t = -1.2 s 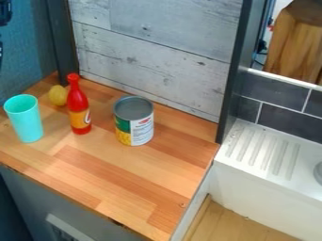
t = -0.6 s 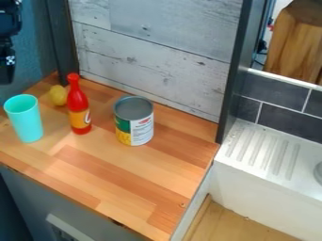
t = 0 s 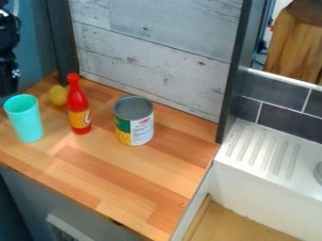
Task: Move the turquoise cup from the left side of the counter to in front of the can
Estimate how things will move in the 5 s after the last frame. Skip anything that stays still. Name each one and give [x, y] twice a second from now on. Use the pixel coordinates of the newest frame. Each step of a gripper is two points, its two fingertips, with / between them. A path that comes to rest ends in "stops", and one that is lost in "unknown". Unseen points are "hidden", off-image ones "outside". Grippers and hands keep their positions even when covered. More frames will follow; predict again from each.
turquoise cup: [25, 118] [24, 118] [23, 119] [21, 120] [27, 108] [45, 83] [85, 117] [110, 154] [124, 171] [133, 178] [127, 164]
black robot gripper: [9, 95]/[0, 82] [18, 106]/[0, 93] [17, 115]/[3, 104] [12, 114]/[8, 111] [17, 100]/[12, 96] [35, 72]/[30, 69] [77, 104]/[72, 100] [104, 139]/[99, 135] [118, 156]/[114, 151] [130, 162]/[124, 155] [131, 141]/[117, 125]

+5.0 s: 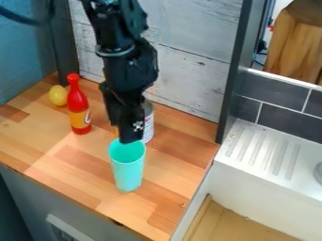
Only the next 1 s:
black robot gripper: [131, 141]/[117, 125] [125, 106]/[104, 90] [94, 61]/[73, 50]

